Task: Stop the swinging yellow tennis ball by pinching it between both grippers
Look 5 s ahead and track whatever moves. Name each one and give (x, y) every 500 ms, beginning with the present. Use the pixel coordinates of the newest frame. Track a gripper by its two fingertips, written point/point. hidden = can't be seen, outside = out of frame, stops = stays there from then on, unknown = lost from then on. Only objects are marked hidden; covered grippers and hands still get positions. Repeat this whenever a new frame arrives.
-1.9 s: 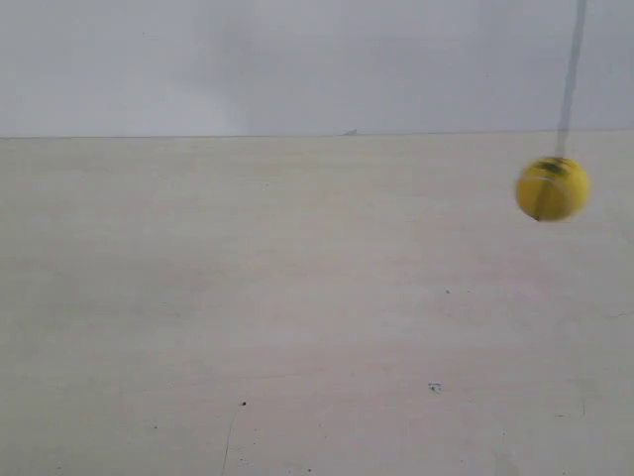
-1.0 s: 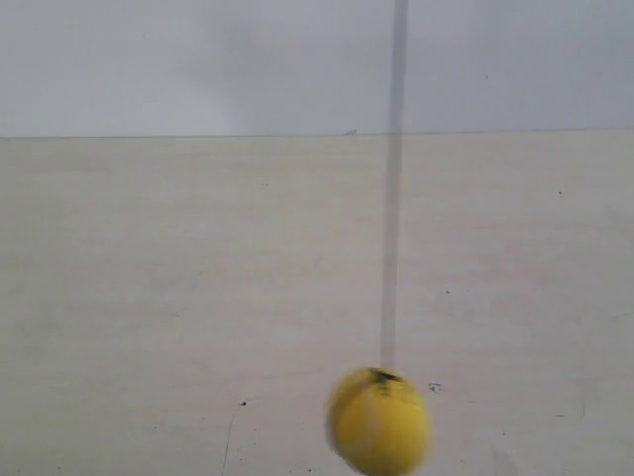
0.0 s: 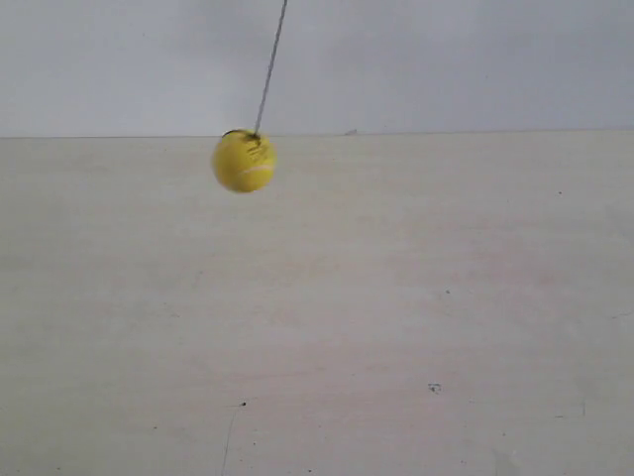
yellow tennis ball: (244, 161) (569, 233) (408, 249) (418, 323) (586, 372) (489, 259) (418, 229) (402, 286) (424, 272) (436, 260) (430, 249)
robot's left gripper: outside outside (187, 101)/(189, 103) (273, 169)/(275, 172) (361, 216)/(363, 220) (379, 225)/(380, 229) (392, 227)/(393, 231) (394, 226)/(395, 230) (397, 242)/(399, 246) (398, 249)/(399, 253) (403, 247)/(405, 251)
robot's right gripper: outside outside (577, 202)/(577, 202) (525, 225)/(525, 225) (503, 232)/(503, 232) (525, 223)/(525, 223) (504, 229)/(504, 229) (493, 238)/(493, 238) (480, 247)/(480, 247) (471, 253)/(471, 253) (469, 250)/(469, 250)

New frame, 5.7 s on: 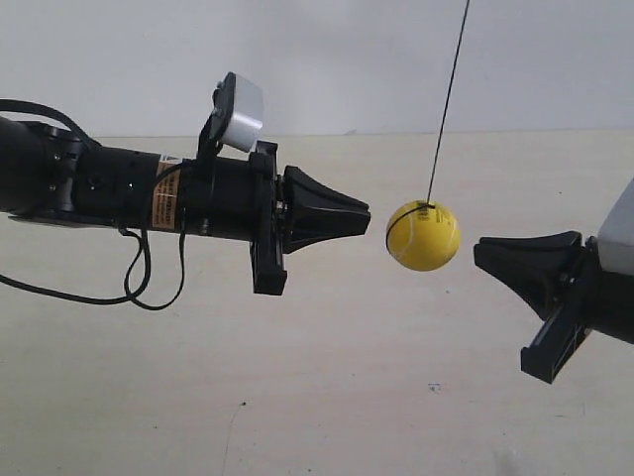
yellow tennis ball: (423, 235) (435, 242) (428, 245) (435, 248) (429, 245) (425, 244) (427, 247) (428, 250) (434, 246) (424, 251) (419, 255)
robot's left gripper: (370, 218)/(371, 221) (381, 218)/(382, 221) (396, 232)/(397, 236) (395, 235)/(396, 239) (396, 236)/(397, 240) (395, 236)/(397, 240) (395, 236)/(397, 240) (400, 239)/(401, 243) (405, 243)/(406, 247) (361, 216)/(363, 219) (316, 139)/(318, 144)
robot's right gripper: (474, 249)/(474, 249) (473, 250)/(473, 250) (473, 250)/(473, 250) (473, 250)/(473, 250) (473, 251)/(473, 251) (472, 253)/(472, 253) (472, 253)/(472, 253) (471, 255)/(471, 255) (470, 256)/(470, 256) (468, 238)/(468, 238) (471, 229)/(471, 229)

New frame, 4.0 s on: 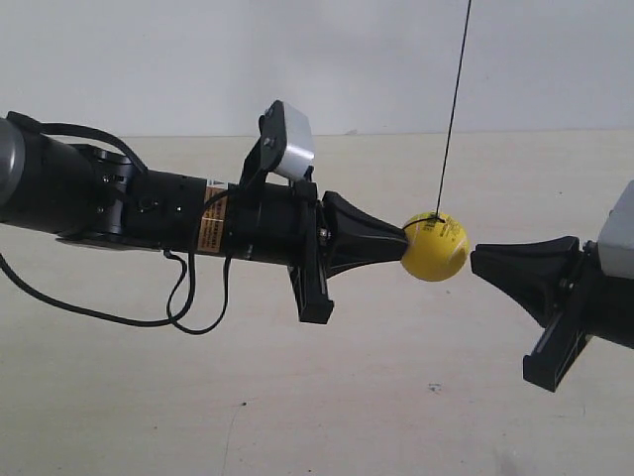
yellow tennis ball: (434, 246) (424, 251) (419, 255) (435, 253) (456, 252) (477, 255) (476, 257) (483, 259) (506, 254) (474, 249) (465, 262)
robot's left gripper: (405, 243)/(406, 247) (361, 216)/(363, 219) (316, 139)/(318, 144) (130, 31)/(135, 36) outside stops
robot's right gripper: (470, 256)/(470, 256) (468, 238)/(468, 238) (471, 229)/(471, 229) (568, 166)/(568, 166) outside outside outside outside outside outside outside

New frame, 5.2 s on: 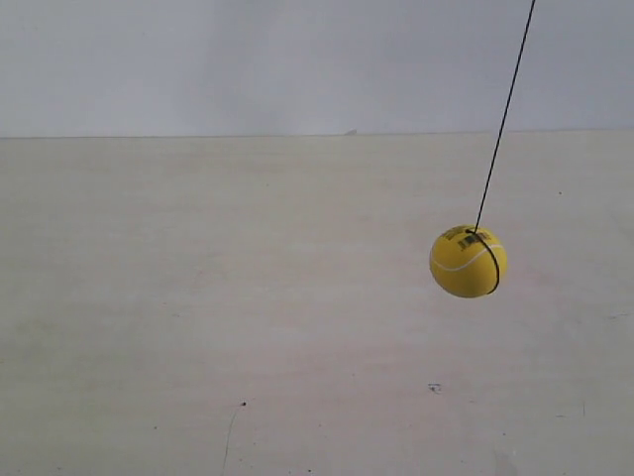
yellow tennis ball: (469, 261) (454, 240) (467, 273) (474, 266) (456, 248) (460, 248) (463, 248) (471, 253) (498, 274) (488, 264) (481, 271)

